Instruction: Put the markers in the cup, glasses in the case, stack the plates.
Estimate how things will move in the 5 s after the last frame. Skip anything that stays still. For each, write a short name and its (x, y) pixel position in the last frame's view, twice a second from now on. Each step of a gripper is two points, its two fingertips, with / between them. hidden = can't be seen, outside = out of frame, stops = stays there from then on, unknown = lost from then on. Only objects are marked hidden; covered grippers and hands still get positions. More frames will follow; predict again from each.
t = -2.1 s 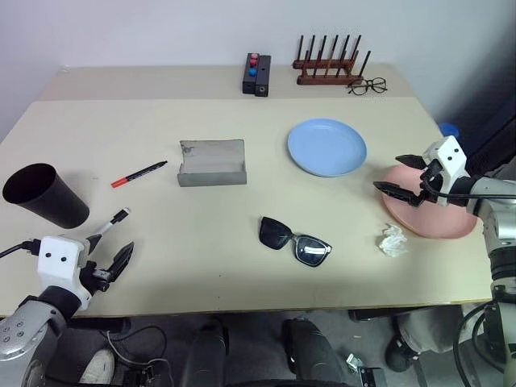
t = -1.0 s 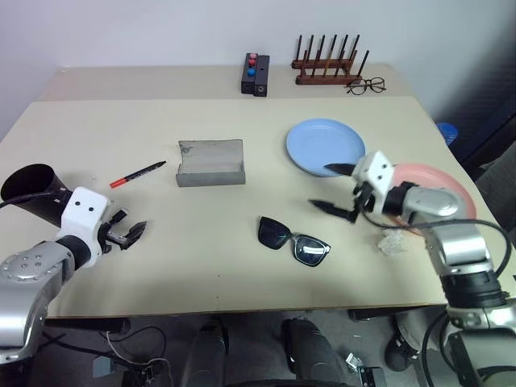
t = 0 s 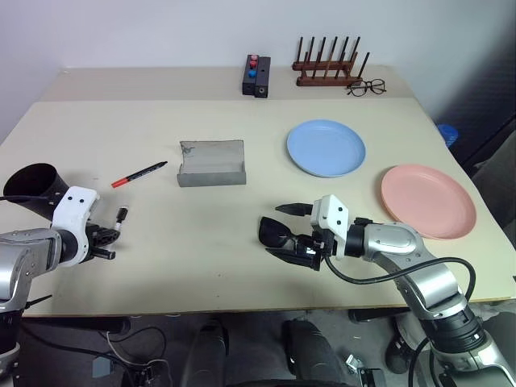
white marker with black cap: (118, 226) (83, 118) (31, 124) (11, 151) hidden hidden hidden hidden hidden hidden hidden
left gripper: (116, 231)/(120, 235) (82, 124)/(89, 125) (31, 125)/(38, 125) (11, 144)/(18, 145) (57, 160)/(78, 157) (127, 167)/(143, 173) (134, 169)/(147, 172) (139, 171)/(146, 173) (97, 158)/(102, 160) (43, 143)/(46, 145) (1, 135)/(6, 135)
right gripper: (264, 249)/(275, 209) (247, 215)/(262, 176) (229, 206)/(247, 166) (219, 208)/(237, 168) (220, 206)/(238, 167) (221, 204)/(239, 165) (224, 207)/(243, 169) (228, 212)/(246, 175) (228, 211)/(246, 172) (228, 208)/(245, 169) (227, 206)/(245, 166)

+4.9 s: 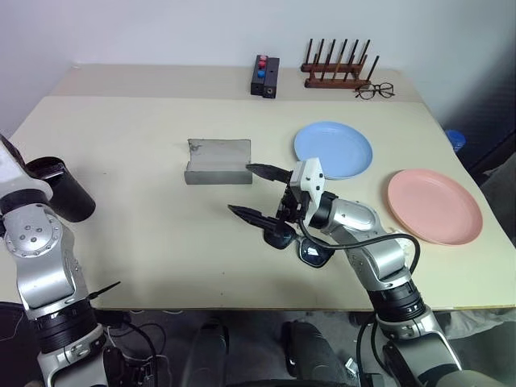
black marker with red cap: hidden hidden (49, 172) (44, 185) stops
gray glasses case: (218, 162) (218, 162) (216, 163) (211, 164) (211, 164) (206, 168) (203, 218) (204, 227) (203, 222) stops
left gripper: (0, 131)/(2, 133) (5, 151)/(26, 142) (74, 149)/(101, 148) (189, 138)/(217, 156) (196, 170)/(210, 201) (193, 186)/(201, 195) (181, 235)/(187, 248) (189, 241)/(185, 262) (203, 202)/(210, 229) (203, 215)/(210, 241) (203, 219)/(212, 245)
right gripper: (227, 206)/(245, 166) (226, 206)/(244, 167) (233, 208)/(250, 168) (244, 210)/(259, 170) (281, 229)/(290, 189) (285, 231)/(293, 189) (289, 230)/(298, 189) (290, 235)/(298, 195) (303, 249)/(313, 212) (299, 247)/(308, 215) (298, 240)/(305, 213)

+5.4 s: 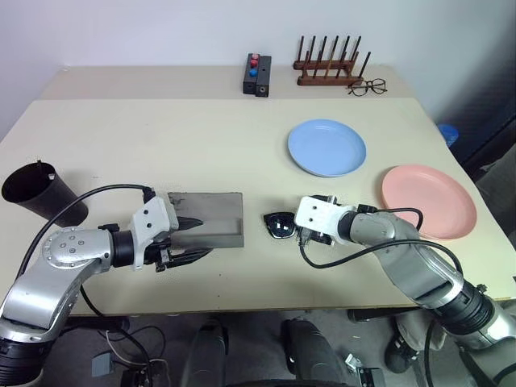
black sunglasses: (300, 227) (296, 215) (289, 207) (283, 200) (279, 202) (277, 204) (277, 205) (278, 205) (276, 205) (265, 204) (253, 202)
left gripper: (204, 223)/(214, 248) (203, 223)/(213, 249) (201, 222)/(211, 248) (199, 222)/(209, 248) (200, 224)/(210, 249) (200, 225)/(211, 250) (200, 226)/(212, 250) (201, 226)/(212, 251) (197, 227)/(209, 251) (181, 224)/(196, 245) (164, 221)/(182, 239)
right gripper: (297, 235)/(303, 212) (296, 220)/(298, 197) (296, 208)/(293, 181) (295, 195)/(288, 165) (284, 200)/(272, 176) (278, 205)/(265, 184) (279, 205)/(268, 186) (279, 206)/(271, 189) (277, 206)/(270, 191) (265, 206)/(260, 192) (253, 205)/(249, 192)

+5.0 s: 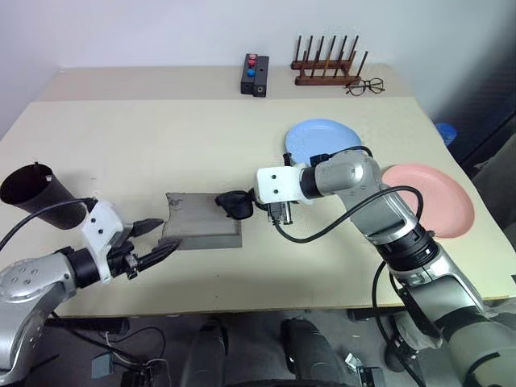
black sunglasses: (253, 202) (214, 203) (206, 211) (207, 223) (206, 225) (206, 225) (201, 226) (194, 229) stops
left gripper: (164, 221)/(182, 239) (160, 241)/(175, 264) (164, 245)/(178, 270) (165, 244)/(180, 268) (162, 240)/(178, 263) (160, 236)/(178, 259) (160, 236)/(177, 258) (160, 236)/(177, 259) (160, 230)/(175, 250) (156, 201)/(161, 205) (185, 170)/(189, 173)
right gripper: (253, 205)/(249, 192) (215, 206)/(214, 193) (207, 215)/(207, 201) (206, 225)/(208, 213) (216, 207)/(217, 200) (241, 208)/(241, 202) (238, 219)/(238, 213) (233, 221)/(233, 216) (236, 214)/(236, 210) (237, 210)/(237, 206) (256, 206)/(256, 203)

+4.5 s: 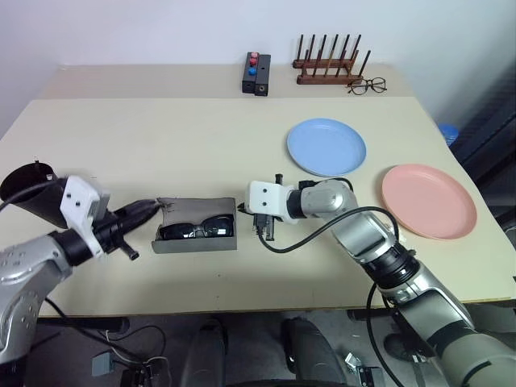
black marker with red cap: (44, 185) (44, 185) (44, 185) (44, 185) (44, 185) (51, 182) (55, 180) (52, 182) (48, 185) (46, 186) (43, 188)
gray glasses case: (195, 226) (195, 226) (194, 235) (194, 237) (194, 237) (198, 235) (201, 234) (199, 235) (197, 235) stops
blue plate: (327, 148) (327, 148) (327, 148) (327, 148) (327, 148) (368, 132) (429, 145) (430, 167) (432, 189) (431, 197) (429, 196)
crumpled white tissue: (393, 241) (393, 241) (393, 241) (393, 241) (393, 241) (397, 244) (400, 245) (397, 242) (395, 239) (400, 226) (414, 202)
left gripper: (156, 201)/(161, 205) (185, 170)/(189, 173) (187, 221)/(191, 226) (199, 204)/(203, 208) (211, 218)/(215, 221) (219, 220)/(223, 223) (226, 214)/(230, 216) (228, 214)/(232, 216) (230, 214)/(234, 217) (224, 213)/(228, 216) (209, 210)/(213, 213)
right gripper: (237, 210)/(237, 206) (256, 206)/(256, 203) (261, 210)/(261, 207) (283, 193)/(285, 185) (314, 179)/(315, 172) (362, 168)/(364, 162) (423, 183)/(424, 177) (407, 209)/(410, 201) (391, 235)/(396, 225) (395, 232)/(400, 223) (417, 204)/(421, 198)

